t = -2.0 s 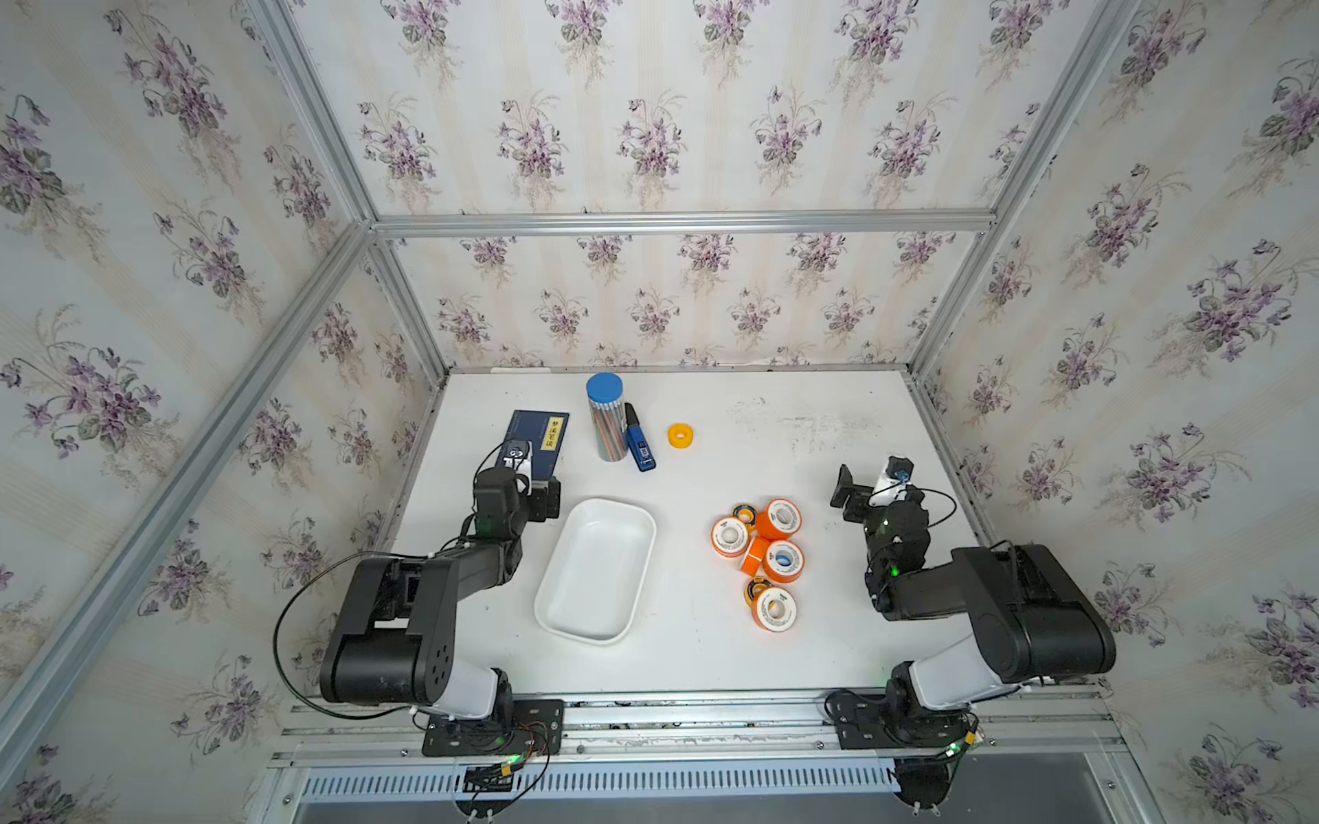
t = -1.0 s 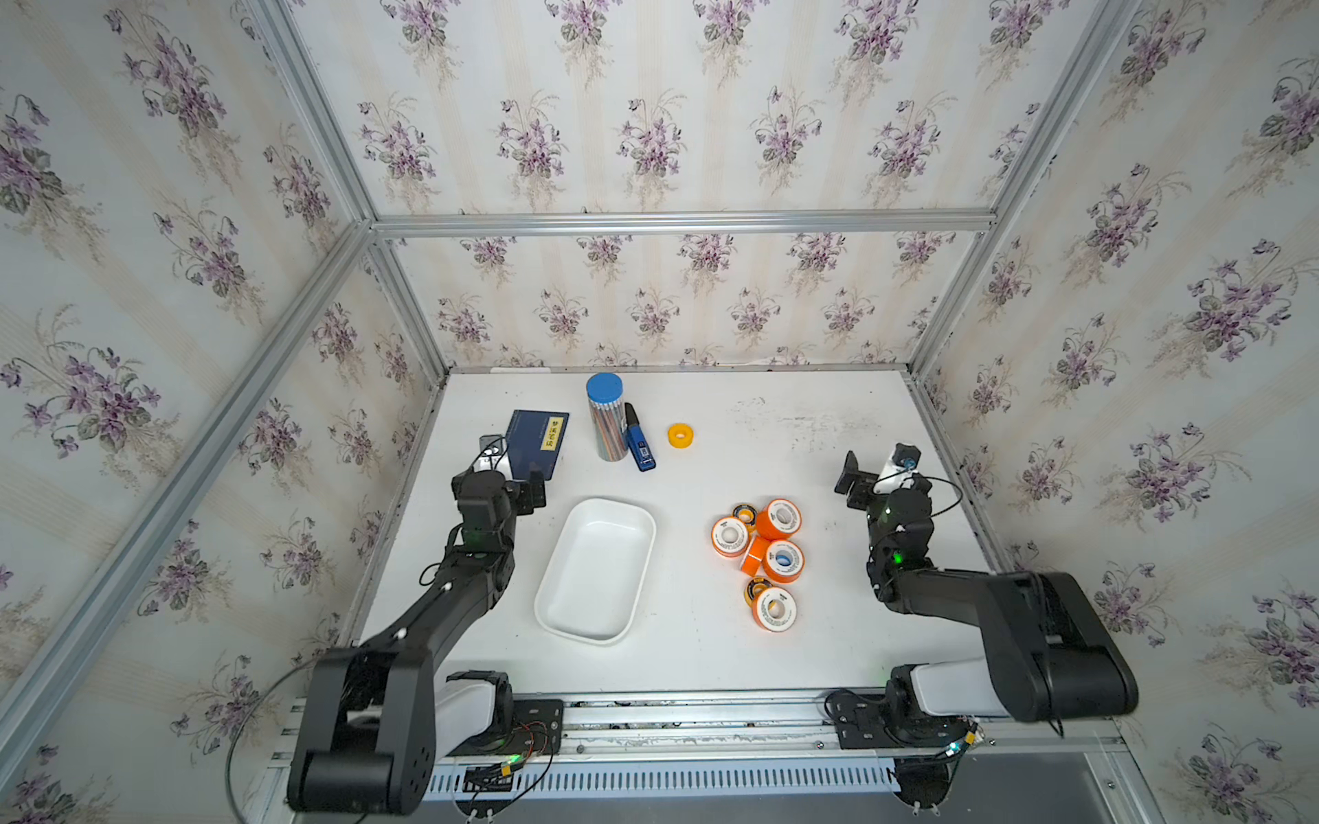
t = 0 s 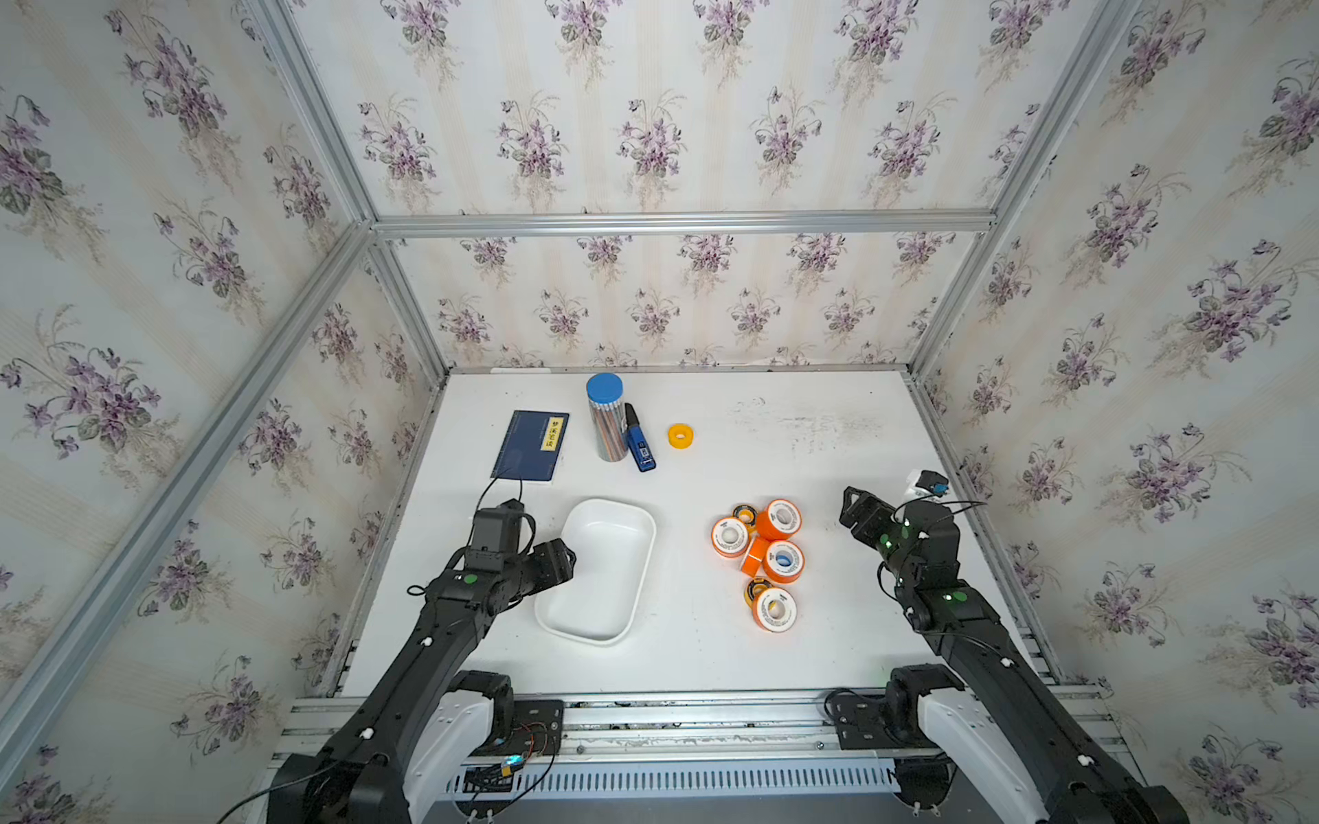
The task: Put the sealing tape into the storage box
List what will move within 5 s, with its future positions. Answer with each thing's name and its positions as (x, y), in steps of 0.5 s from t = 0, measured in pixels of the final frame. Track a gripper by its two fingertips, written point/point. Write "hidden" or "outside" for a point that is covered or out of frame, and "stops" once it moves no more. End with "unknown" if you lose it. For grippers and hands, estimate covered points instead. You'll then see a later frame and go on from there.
white storage box: (596, 569) (619, 563) (651, 548) stops
orange and white tape roll: (781, 517) (781, 517) (781, 517) (781, 517) (781, 517) (781, 517) hidden hidden (785, 507) (718, 492) (661, 503)
robot's left gripper: (541, 571)/(575, 557) (572, 561)/(573, 561) (610, 548)/(612, 548) (593, 547)/(624, 545) (542, 517)/(592, 516) (520, 522)/(578, 531) (512, 525)/(570, 532) stops
robot's right gripper: (847, 489)/(883, 510) (843, 492)/(879, 513) (841, 493)/(876, 513) (841, 492)/(876, 513) (809, 485)/(849, 500) (768, 503)/(814, 511) (760, 512)/(804, 518) (761, 514)/(795, 519) (764, 508)/(798, 512) (710, 489)/(743, 484) (631, 511)/(664, 499)

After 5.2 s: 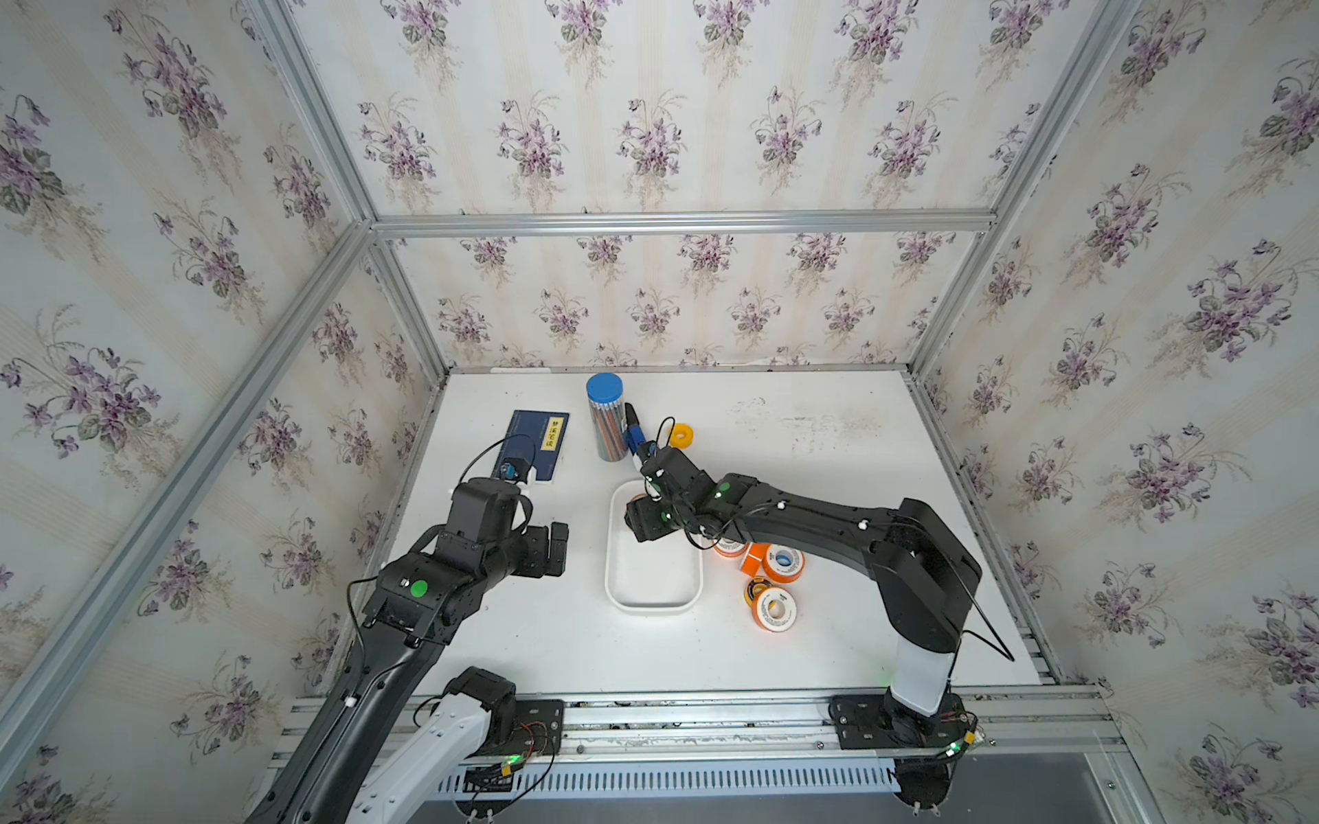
robot's left gripper: (508, 527)/(567, 533) (509, 527)/(567, 533) (510, 527)/(569, 534) (511, 527)/(570, 534) (510, 527)/(569, 534) (512, 525)/(570, 532) (628, 534)/(675, 556) (726, 533)/(767, 560) (740, 549)/(770, 569) (746, 556)/(761, 566) (749, 551)/(757, 556)
robot's right gripper: (628, 519)/(660, 506) (626, 519)/(657, 506) (623, 518)/(655, 505) (619, 520)/(655, 505) (628, 499)/(667, 484) (756, 498)/(799, 495) (827, 514)/(866, 529) stops

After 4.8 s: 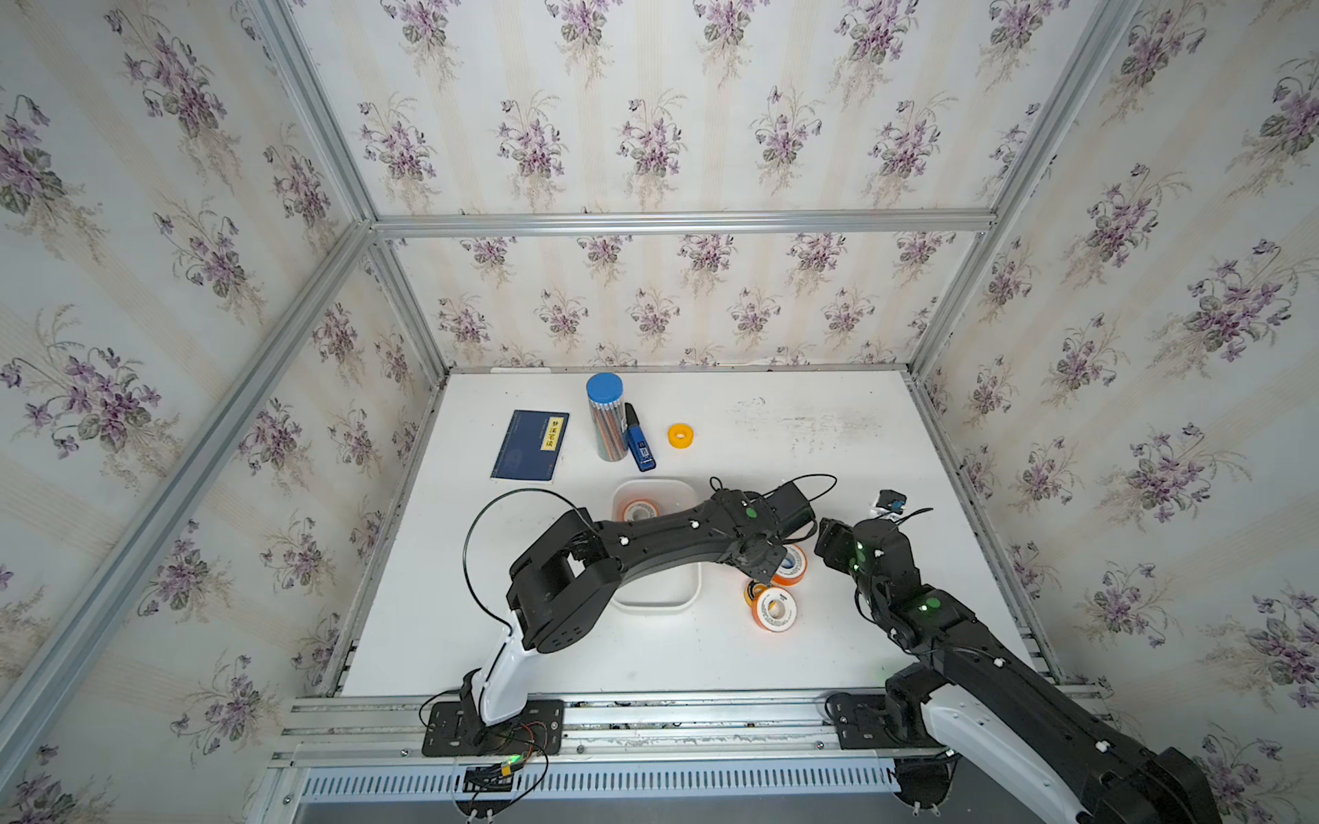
robot's left gripper: (751, 556)/(756, 560) (746, 545)/(754, 550) (725, 538)/(734, 543) (659, 540)/(669, 542) (664, 557)/(672, 557) (669, 555)/(677, 555) (660, 556)/(683, 554) (650, 560)/(685, 557) (643, 559)/(682, 559) (634, 553)/(675, 559) (645, 562)/(671, 567)

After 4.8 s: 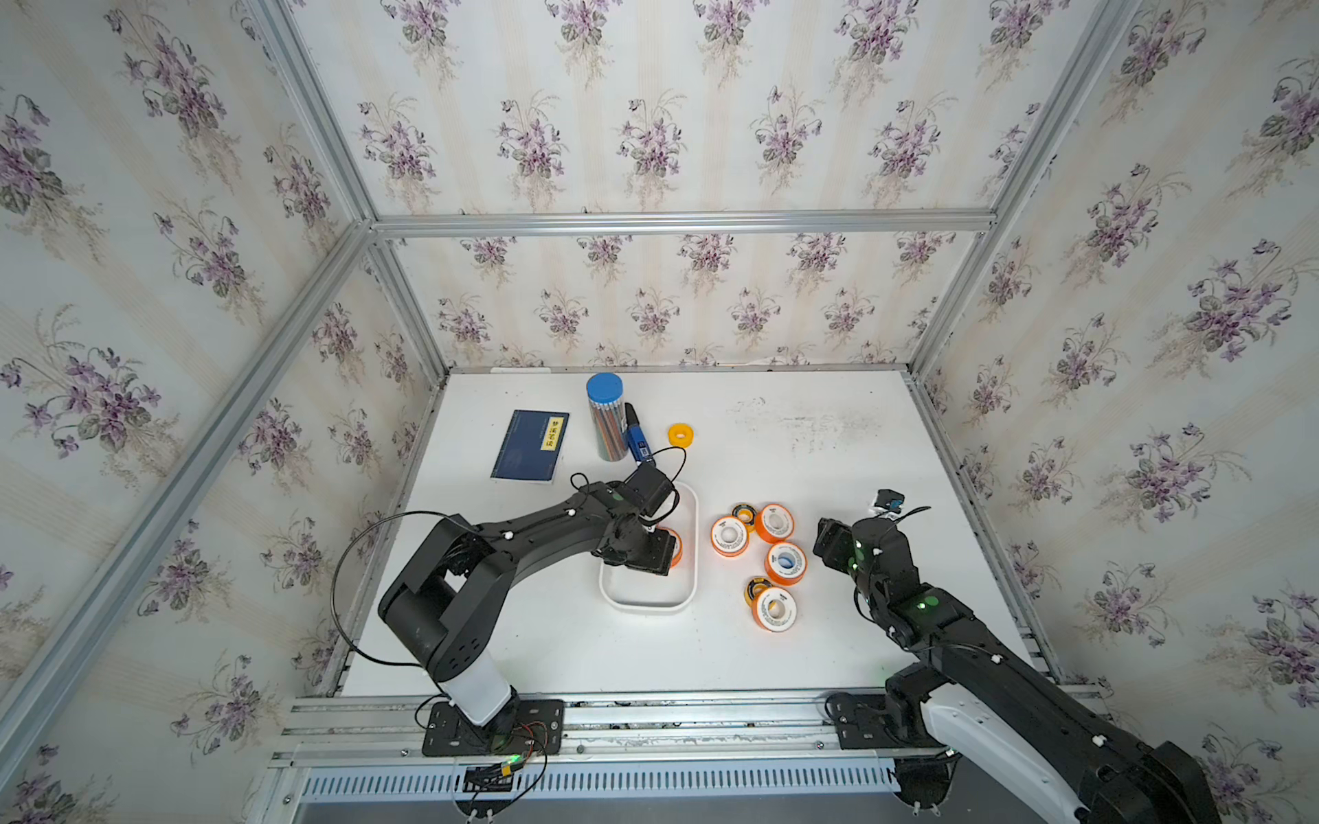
orange and white tape roll: (773, 523) (773, 523) (773, 523) (773, 523) (773, 523) (773, 523) (770, 514) (729, 525) hidden (635, 569) (636, 569)
robot's left gripper: (635, 560)/(669, 567) (656, 552)/(680, 556) (650, 534)/(680, 541) (582, 541)/(629, 554) (569, 549)/(620, 569) (552, 542)/(607, 560) (547, 541)/(603, 556) (538, 539)/(595, 551) stops
robot's right gripper: (821, 522)/(859, 536) (821, 520)/(858, 535) (819, 518)/(859, 534) (772, 506)/(816, 515) (755, 512)/(800, 518) (753, 516)/(791, 521) (756, 511)/(787, 515) (711, 512)/(743, 507) (626, 566)/(658, 550) (619, 570)/(652, 555) (613, 565)/(654, 546)

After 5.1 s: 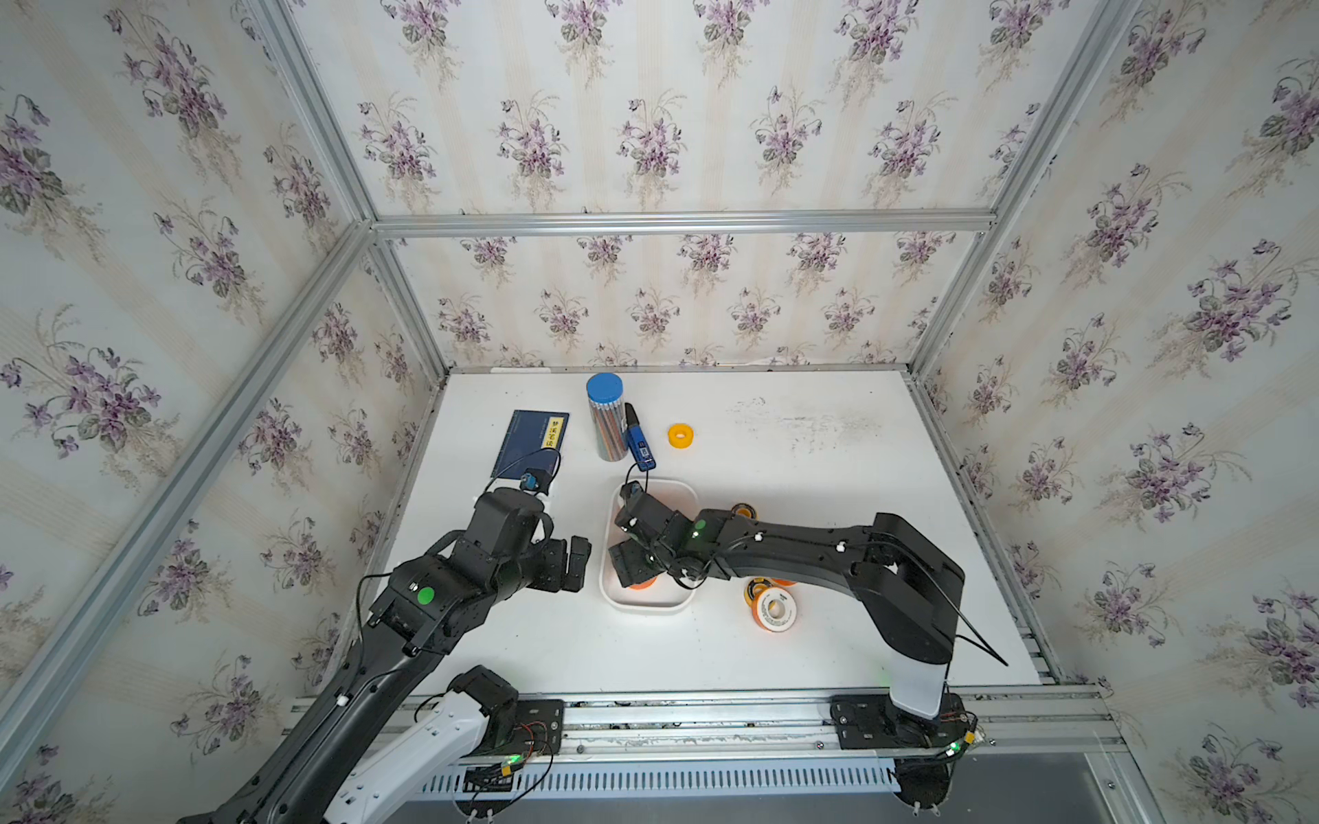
robot's left gripper: (531, 539)/(589, 548) (532, 539)/(590, 548) (532, 539)/(590, 548) (532, 539)/(590, 548) (532, 539)/(589, 549) (547, 540)/(602, 551) (656, 506)/(704, 530) (720, 496)/(758, 527) (718, 515)/(753, 550) (719, 521)/(751, 553) (719, 530)/(745, 555)
robot's right gripper: (614, 563)/(654, 544) (641, 577)/(652, 571) (650, 588)/(651, 587) (640, 582)/(641, 581) (639, 559)/(651, 550) (785, 504)/(809, 506) (828, 523)/(864, 537) stops

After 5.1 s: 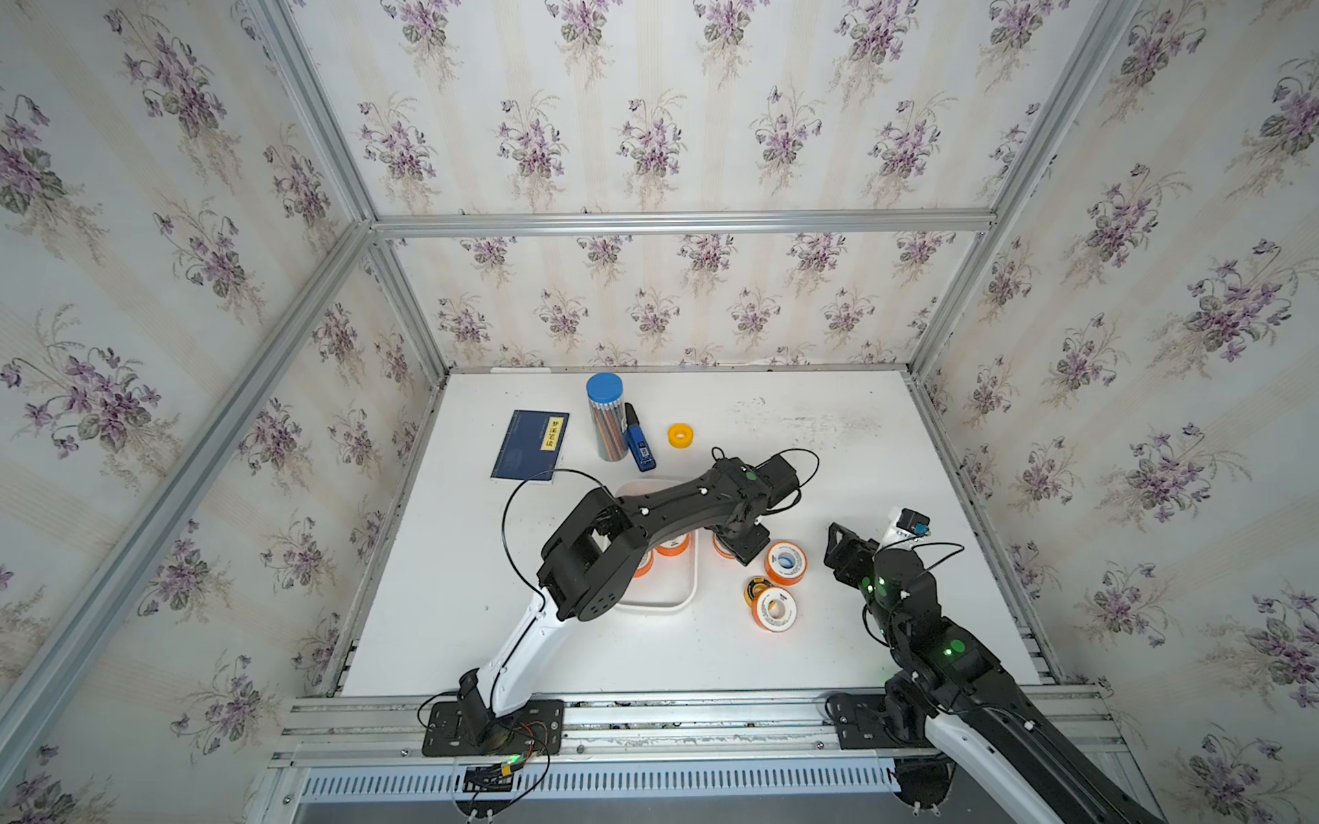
orange and white tape roll: (732, 538) (734, 529) hidden (666, 573) (669, 574) stops
robot's left gripper: (720, 530)/(746, 554) (723, 517)/(751, 541) (670, 535)/(700, 560) (652, 565)/(681, 589) (656, 562)/(687, 586) (657, 559)/(691, 586) (662, 572)/(695, 599) (649, 543)/(687, 571) (561, 537)/(614, 558) (544, 535)/(600, 556) (544, 536)/(601, 556)
robot's right gripper: (832, 526)/(867, 542) (832, 526)/(867, 542) (832, 526)/(867, 541) (832, 526)/(866, 541) (832, 526)/(866, 541) (832, 526)/(866, 541) (832, 526)/(866, 541) (830, 524)/(865, 538) (786, 531)/(829, 542) (758, 558)/(807, 560) (764, 562)/(804, 563)

